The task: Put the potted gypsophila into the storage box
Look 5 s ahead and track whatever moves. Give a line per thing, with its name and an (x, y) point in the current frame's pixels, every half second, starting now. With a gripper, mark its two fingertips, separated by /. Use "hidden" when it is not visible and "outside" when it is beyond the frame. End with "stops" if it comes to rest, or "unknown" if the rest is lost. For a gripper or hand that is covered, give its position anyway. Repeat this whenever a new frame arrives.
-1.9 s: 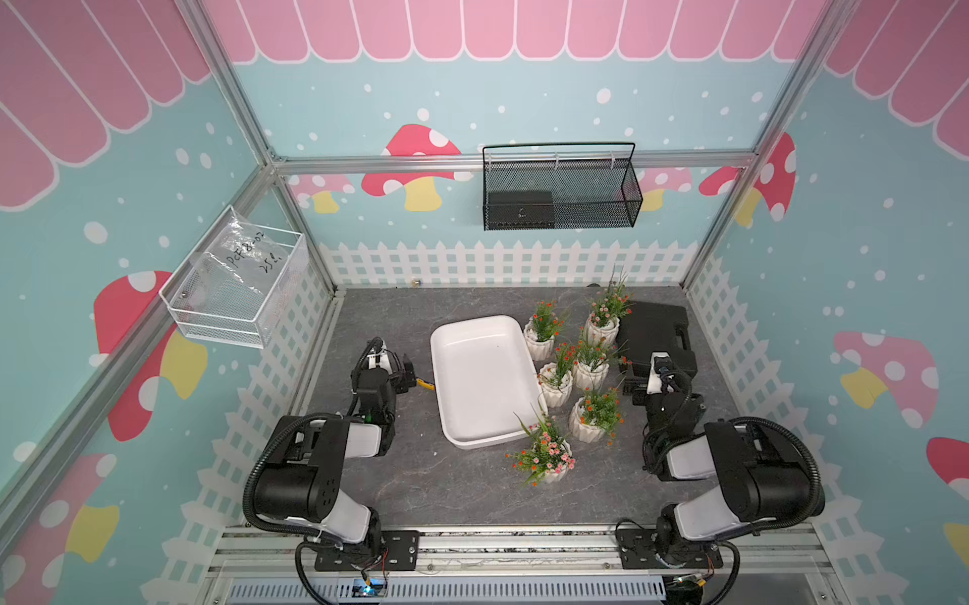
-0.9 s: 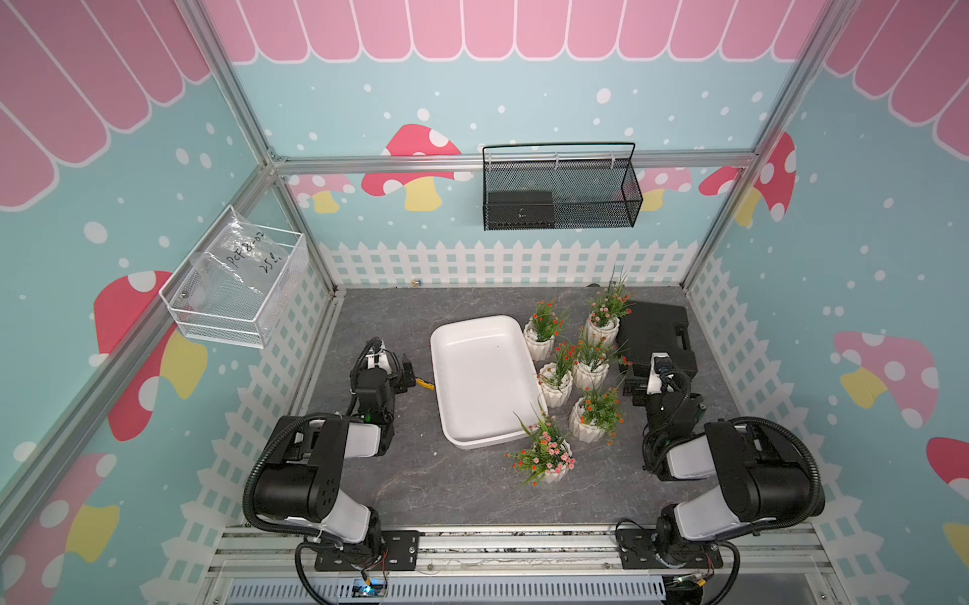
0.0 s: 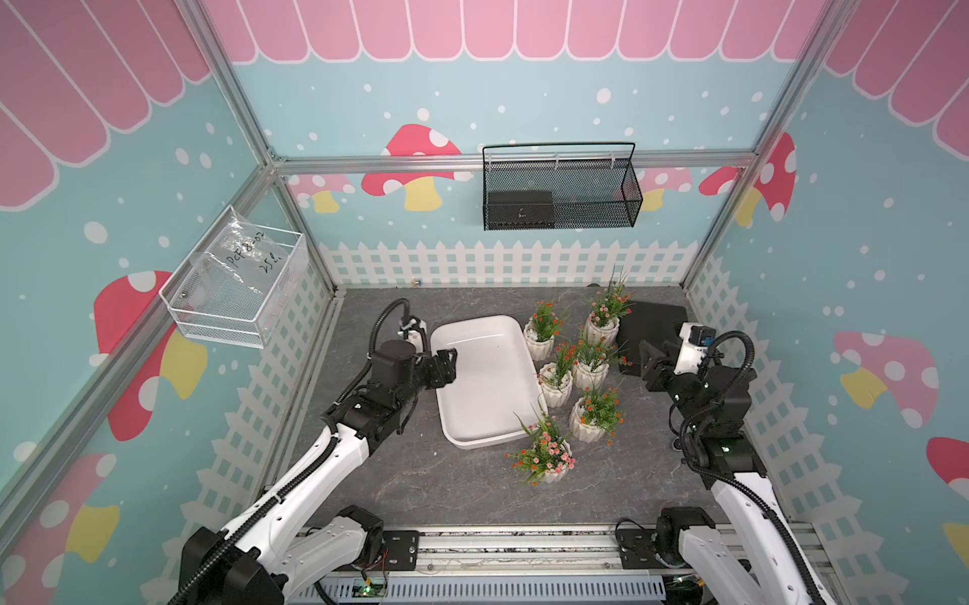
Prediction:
robot's left gripper: (427, 356)/(455, 352) (469, 394)/(493, 396) (474, 406)/(496, 407) (478, 411)/(500, 413) stops
robot's right gripper: (642, 343)/(663, 343) (604, 370)/(619, 367) (568, 430)/(583, 422) (572, 447)/(586, 440) (568, 452)/(578, 446) (565, 448)/(574, 445) (561, 449)/(568, 446) stops

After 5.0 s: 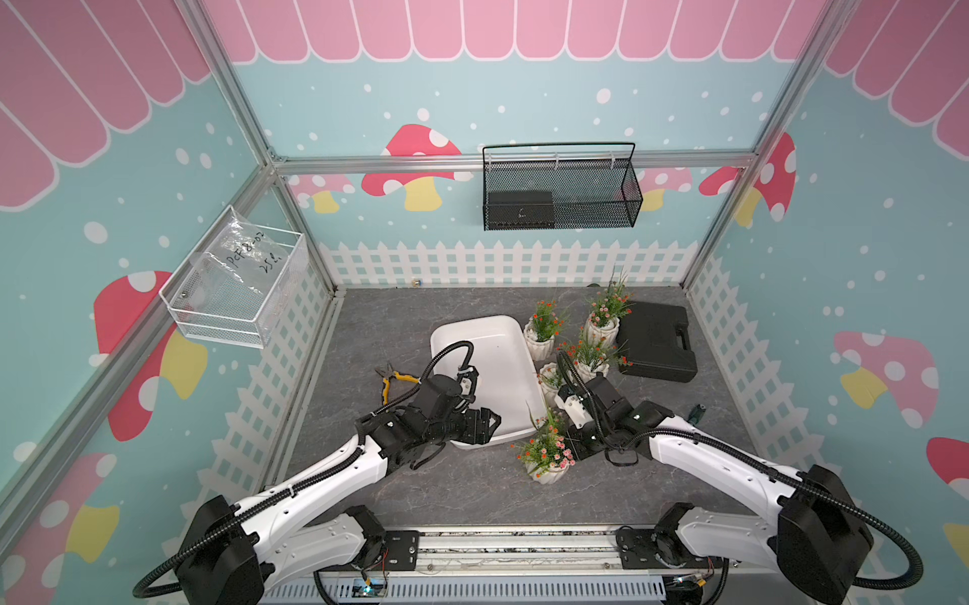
potted plant with pink flowers: (548, 454) (557, 452) (566, 408) (528, 367) (487, 334) (465, 334) (459, 342) (453, 346) stops
robot's left gripper: (474, 415)/(500, 420) (475, 411)/(499, 417) (483, 414)/(503, 419) (471, 400)/(486, 396) (421, 398)/(440, 388) (426, 408)/(441, 400) (436, 404)/(446, 399) (439, 405)/(447, 401) stops
robot's right gripper: (562, 446)/(565, 444) (573, 443)/(576, 442) (574, 396)/(578, 394) (540, 354)/(544, 352) (499, 323)/(502, 322) (478, 328)/(481, 326) (474, 335)/(476, 334) (466, 344)/(468, 343) (460, 340)/(467, 337) (465, 342)/(478, 338) (492, 340)/(510, 334)

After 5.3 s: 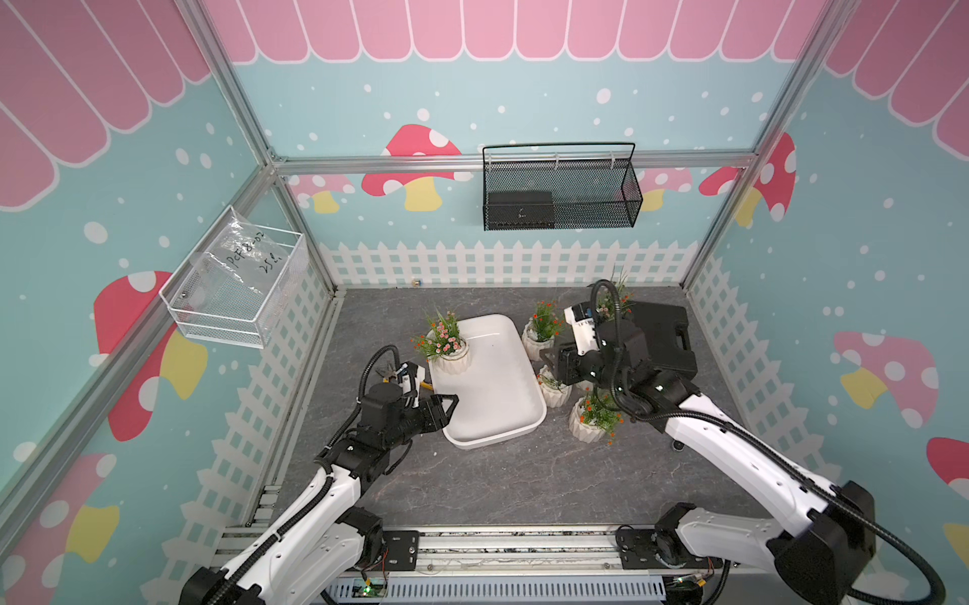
robot's left gripper: (440, 402)/(457, 399) (468, 409)/(486, 413) (491, 415)/(509, 422) (496, 424)/(514, 431) stops
robot's right gripper: (540, 352)/(559, 347) (609, 363)/(631, 363) (639, 383)/(658, 386) (624, 396)/(639, 399) (610, 402)/(624, 404) (604, 407)/(615, 408) (602, 408)/(609, 409) (598, 402)/(602, 402) (602, 407)/(606, 407) (607, 400)/(611, 400) (608, 391)/(612, 391)

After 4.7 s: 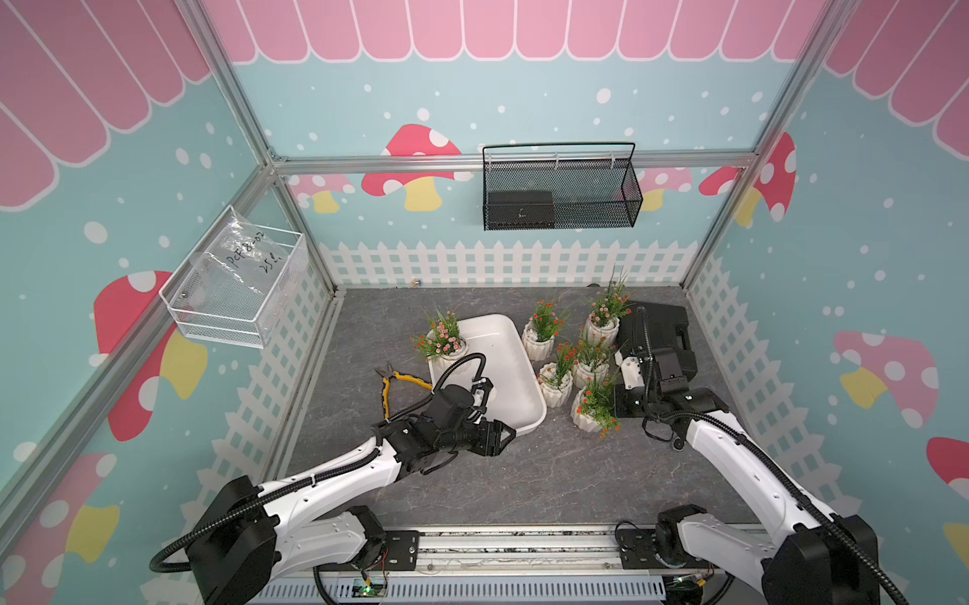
potted plant with orange flowers: (594, 407) (595, 392) (581, 377) (551, 361) (520, 342) (504, 332) (497, 332) (492, 335) stops
robot's left gripper: (494, 428)/(515, 434) (493, 425)/(513, 431) (485, 414)/(505, 420) (455, 403)/(476, 406) (445, 401)/(465, 401) (447, 399)/(467, 401) (446, 400)/(467, 403) (445, 400)/(467, 403) (442, 401)/(464, 404) stops
robot's right gripper: (607, 398)/(611, 398) (608, 383)/(612, 383) (589, 370)/(593, 369) (558, 355)/(562, 354) (526, 333)/(530, 332) (509, 321)/(512, 320) (501, 322)/(504, 320) (496, 328)/(498, 326) (493, 328)/(496, 326) (489, 327)/(495, 323) (492, 310)/(504, 303)

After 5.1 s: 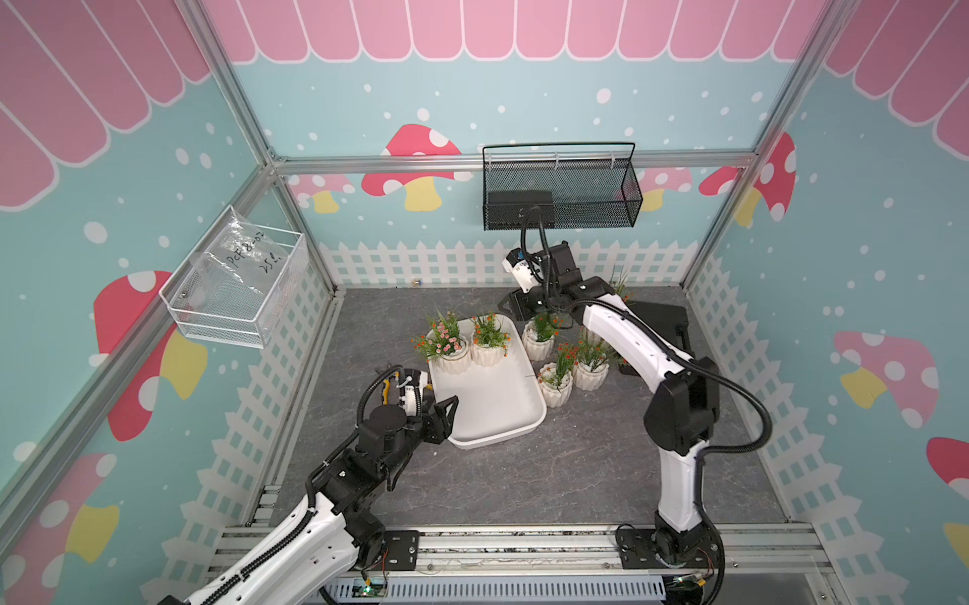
robot's left gripper: (434, 397)/(457, 399) (441, 400)/(464, 405) (444, 401)/(466, 407) (446, 403)/(467, 408) (446, 404)/(468, 409) (456, 407)/(477, 415) (457, 407)/(477, 415) (457, 407)/(478, 415) (457, 407)/(477, 415) (456, 407)/(477, 414) (447, 405)/(469, 409)
robot's right gripper: (499, 307)/(512, 300) (545, 341)/(560, 334) (582, 375)/(599, 371) (577, 394)/(594, 391) (574, 384)/(587, 383) (566, 374)/(575, 374) (565, 375)/(574, 374) (562, 373)/(569, 372) (566, 371)/(570, 371) (576, 363)/(580, 362) (567, 365)/(570, 364)

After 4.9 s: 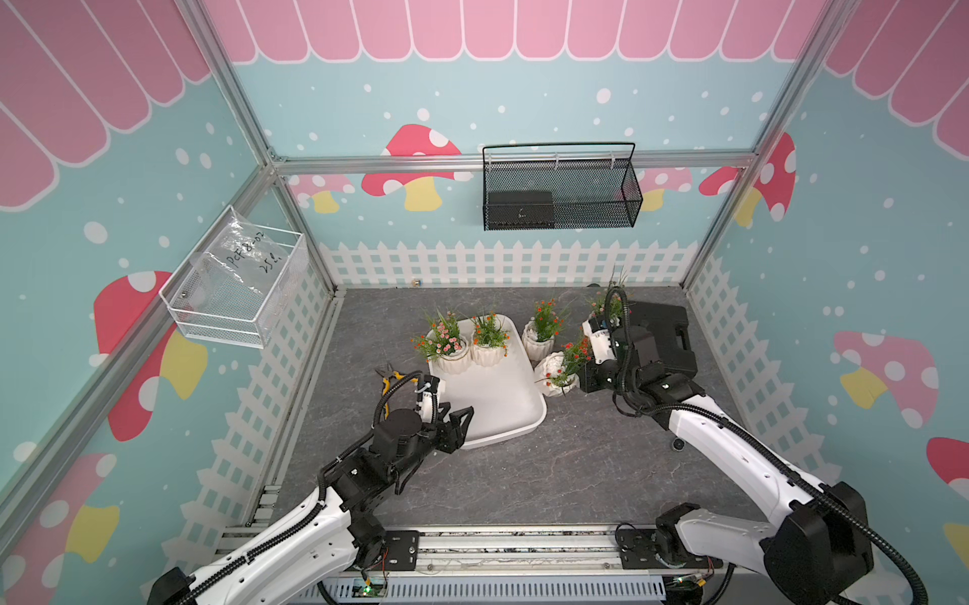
potted plant with red flowers: (560, 371) (517, 372) (485, 370) (465, 374) stops
robot's left gripper: (451, 405)/(472, 410) (427, 406)/(450, 405) (415, 408)/(435, 403) (418, 413)/(433, 406) (424, 411)/(437, 404) (424, 409)/(437, 402) (423, 407)/(438, 400) (452, 400)/(469, 398) (492, 377)/(512, 377) (490, 386)/(511, 389) (499, 388)/(519, 391)
robot's right gripper: (572, 363)/(575, 363) (525, 363)/(528, 362) (489, 364)/(491, 362) (473, 366)/(476, 364) (466, 366)/(469, 365) (461, 367)/(471, 362) (483, 357)/(496, 351) (524, 353)/(538, 348) (553, 359)/(568, 352) (565, 376)/(577, 371) (571, 366)/(582, 361)

